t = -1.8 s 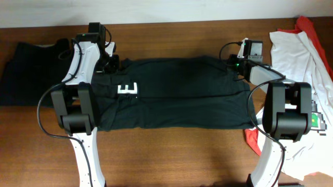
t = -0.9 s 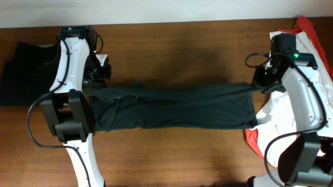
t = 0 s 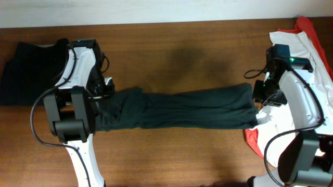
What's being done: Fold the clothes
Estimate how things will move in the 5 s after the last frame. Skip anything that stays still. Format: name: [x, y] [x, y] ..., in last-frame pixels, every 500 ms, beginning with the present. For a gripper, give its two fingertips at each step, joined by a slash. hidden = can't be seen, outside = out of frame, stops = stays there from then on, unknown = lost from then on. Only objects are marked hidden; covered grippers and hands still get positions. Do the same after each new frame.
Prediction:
robot's left gripper: [102, 112]/[113, 110] [103, 102]/[117, 100] [133, 88]/[146, 89] [139, 91]/[139, 91] [160, 107]/[160, 107] [168, 112]/[170, 112] [158, 107]/[166, 108] [124, 99]/[132, 98] [119, 97]/[129, 96] [118, 98]/[129, 96] [116, 98]/[131, 96]
robot's right gripper: [260, 102]/[268, 104] [254, 97]/[269, 100] [251, 97]/[266, 101] [251, 97]/[266, 101] [251, 97]/[266, 101] [251, 98]/[266, 101] [250, 98]/[267, 102] [244, 102]/[260, 104] [249, 113]/[250, 113] [246, 124]/[249, 125] [243, 99]/[257, 100]

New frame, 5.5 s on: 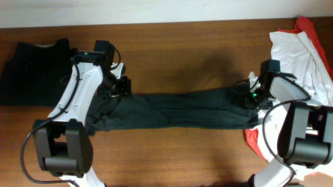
dark green T-shirt: [172, 110] [178, 108] [173, 108] [164, 109] [162, 109] [162, 108] [162, 108] [162, 108] [156, 107] [148, 106] [152, 107]
robot's left gripper: [116, 98]/[131, 96] [109, 101]/[124, 99] [106, 102]/[121, 99] [106, 102]/[121, 99] [106, 102]/[121, 99] [105, 114]/[126, 110] [105, 119]/[126, 117] [94, 112]/[117, 108] [116, 118]/[118, 118] [87, 100]/[87, 100] [146, 97]/[146, 97]
robot's right gripper: [242, 107]/[252, 107] [256, 97]/[256, 97] [226, 92]/[227, 92] [190, 99]/[190, 99] [171, 102]/[181, 99] [210, 99]/[218, 98] [214, 99]/[222, 98] [213, 99]/[222, 98] [213, 99]/[223, 97] [229, 95]/[239, 95] [230, 95]/[240, 95]

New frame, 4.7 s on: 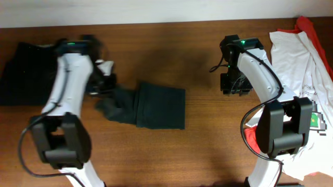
dark green T-shirt: [145, 106] [155, 107] [155, 107] [158, 107] [173, 106] [184, 104] [186, 102] [141, 78] [84, 58] [41, 57] [41, 65]
robot's left gripper: [106, 98]/[106, 98] [157, 104]/[158, 104] [175, 102]/[186, 104] [135, 75]/[147, 75] [130, 102]/[142, 102] [140, 97]/[156, 97] [163, 85]/[179, 90] [170, 87]/[171, 87] [80, 55]/[81, 55] [30, 56]/[31, 56] [15, 71]/[36, 59]
robot's right gripper: [230, 95]/[240, 95] [230, 96]/[240, 95] [228, 96]/[240, 96] [179, 100]/[187, 98] [168, 122]/[177, 119] [200, 95]/[209, 92] [228, 73]/[241, 72] [235, 77]/[248, 76] [245, 78]/[259, 78] stops

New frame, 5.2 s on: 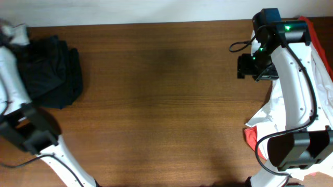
robot's left gripper: [36, 62]/[57, 52] [97, 79]/[121, 76] [93, 100]/[118, 98] [74, 123]/[107, 125] [71, 128]/[105, 131] [73, 132]/[107, 135] [80, 147]/[111, 149] [80, 147]/[111, 149] [80, 147]/[111, 149] [80, 147]/[111, 149] [87, 124]/[116, 128]
robot's right gripper: [240, 77]/[260, 78] [225, 84]/[252, 87] [232, 94]/[261, 96] [246, 137]/[276, 138] [246, 137]/[277, 139] [254, 123]/[287, 125] [245, 109]/[274, 110] [232, 114]/[260, 111] stops

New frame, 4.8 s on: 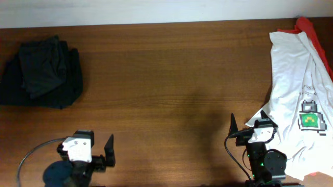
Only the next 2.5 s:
robot's left gripper: [80, 135]/[111, 136] [86, 114]/[116, 117] [86, 119]/[114, 119] stops

